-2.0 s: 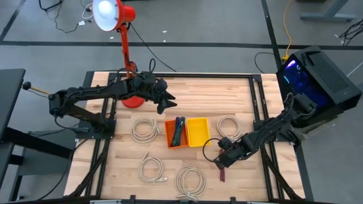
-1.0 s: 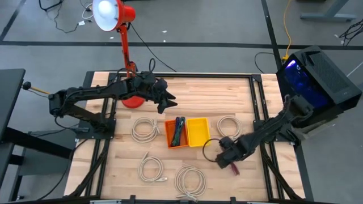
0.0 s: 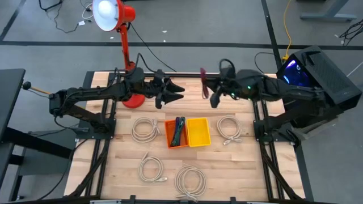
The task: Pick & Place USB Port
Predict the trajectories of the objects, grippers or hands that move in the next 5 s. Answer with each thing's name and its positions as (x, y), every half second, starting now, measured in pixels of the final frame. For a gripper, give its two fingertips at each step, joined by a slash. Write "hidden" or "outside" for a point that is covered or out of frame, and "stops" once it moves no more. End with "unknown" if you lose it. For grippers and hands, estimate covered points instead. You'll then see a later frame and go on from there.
maroon cable bundle: (204, 83) (187, 84) (185, 84) (183, 87) (180, 97) (176, 107) (173, 119) (172, 126) stops
robot's left gripper: (185, 91)/(183, 97) (185, 88)/(185, 94) (185, 84)/(186, 91) (185, 86)/(185, 89) (185, 89)/(185, 90) (177, 108)/(178, 108) (176, 121)/(176, 121) (174, 127)/(175, 128) (174, 132)/(175, 132) (174, 131)/(177, 132) (175, 124)/(180, 126)
robot's right gripper: (202, 81)/(202, 81) (185, 82)/(185, 82) (184, 83)/(184, 82) (181, 86)/(181, 86) (181, 83)/(182, 79) (190, 69)/(192, 64) (195, 66)/(197, 61) (197, 70)/(199, 65) stops

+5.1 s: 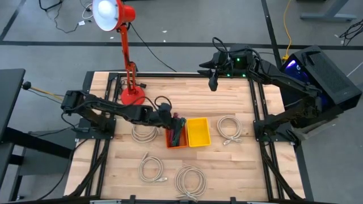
white coiled cable: (145, 130) (145, 130) (145, 130) (145, 130) (144, 130) (144, 122) (143, 101) (153, 91) (166, 83) (180, 76) (188, 75)
robot's left gripper: (176, 122)/(181, 123) (161, 122)/(166, 125) (138, 131)/(143, 136) (141, 136)/(143, 141) (144, 135)/(146, 141) (145, 139)/(146, 140) (146, 117)/(147, 118) (151, 75)/(151, 75) (178, 81)/(178, 81) (188, 86)/(188, 87) (188, 86)/(189, 88)
robot's right gripper: (198, 71)/(200, 66) (199, 71)/(201, 66) (199, 70)/(201, 65) (199, 70)/(201, 66) (200, 73)/(202, 68) (199, 72)/(201, 67) (201, 77)/(203, 72) (191, 86)/(191, 81) (187, 82)/(187, 77) (184, 83)/(185, 77) (184, 80)/(184, 80)

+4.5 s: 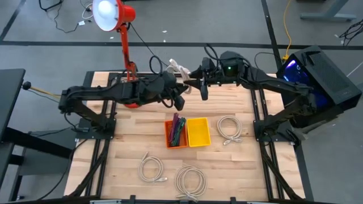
white coiled cable: (180, 76) (188, 75) (195, 74) (202, 101) (202, 113) (200, 121) (198, 124) (198, 123) (198, 125) (197, 126) (197, 128)
robot's left gripper: (188, 86)/(188, 87) (188, 86)/(189, 88) (181, 82)/(184, 85) (167, 72)/(170, 75) (169, 77)/(172, 81) (170, 81)/(172, 84) stops
robot's right gripper: (184, 83)/(185, 77) (184, 80)/(184, 80) (198, 73)/(198, 72) (208, 104)/(208, 103) (204, 118)/(204, 118) (201, 116)/(202, 115) (201, 124)/(201, 124) (203, 122)/(204, 122) (200, 125)/(200, 125) stops

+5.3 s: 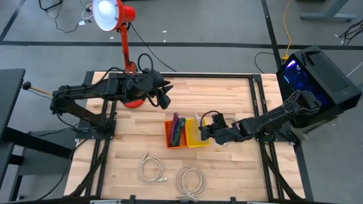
white coiled cable: (230, 129) (230, 129) (230, 129) (230, 129) (229, 130) (229, 130) (226, 118) (223, 97) (219, 83) (213, 88) (215, 85)
robot's left gripper: (170, 82)/(173, 86) (170, 82)/(173, 86) (171, 82)/(173, 85) (171, 82)/(173, 85) (171, 82)/(173, 85) (171, 81)/(174, 85) (171, 80)/(173, 83) (176, 80)/(178, 83) (199, 91)/(200, 94) (206, 87)/(207, 91) (206, 85)/(207, 88)
robot's right gripper: (199, 128)/(200, 127) (198, 128)/(200, 127) (199, 128)/(201, 127) (223, 133)/(225, 131) (223, 137)/(225, 134) (225, 142)/(229, 138) (226, 138)/(227, 137) (216, 99)/(216, 99) (209, 96)/(210, 95) (206, 101)/(207, 100) (206, 101)/(206, 100)

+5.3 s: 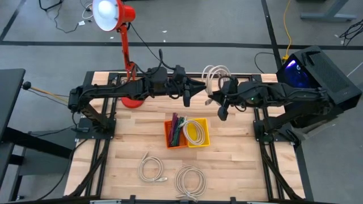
white coiled cable: (217, 83) (218, 80) (217, 83) (216, 84) (218, 88) (213, 88) (209, 88) (204, 104) (200, 117) (197, 131) (196, 134)
robot's left gripper: (205, 84)/(206, 87) (205, 85)/(206, 88) (205, 84)/(206, 87) (204, 83)/(205, 86) (206, 88)/(206, 88) (204, 84)/(204, 84) (199, 85)/(200, 85) (198, 104)/(198, 104) (199, 112)/(199, 112) (197, 128)/(197, 128) (197, 129)/(197, 129)
robot's right gripper: (209, 96)/(209, 95) (209, 93)/(209, 92) (206, 96)/(206, 96) (206, 99)/(206, 98) (203, 101)/(203, 101) (203, 107)/(205, 103) (214, 99)/(217, 92) (234, 79)/(238, 74) (240, 78)/(243, 73) (240, 78)/(243, 72) (244, 83)/(248, 77)

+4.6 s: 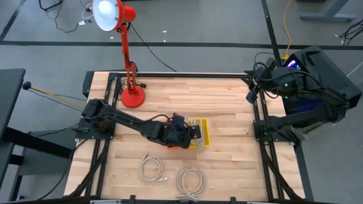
large white coiled cable: (191, 182) (191, 182) (191, 182) (191, 182) (191, 182) (191, 182) (191, 182) (190, 178) (189, 174) (188, 170) (199, 127)
robot's left gripper: (196, 130)/(197, 130) (195, 131)/(196, 131) (191, 130)/(193, 130) (188, 122)/(190, 122) (165, 117)/(166, 118) (151, 121)/(152, 123) (152, 127)/(153, 129) (152, 127)/(153, 129) (152, 127)/(153, 129) (153, 126)/(153, 128) (167, 128)/(167, 130)
robot's right gripper: (240, 78)/(244, 72) (247, 85)/(250, 79) (251, 91)/(254, 86) (225, 114)/(225, 109) (209, 134)/(209, 131) (196, 172)/(197, 171) (203, 177)/(205, 174) (198, 178)/(202, 174) (199, 174)/(200, 174) (200, 161)/(200, 161) (214, 120)/(214, 120)

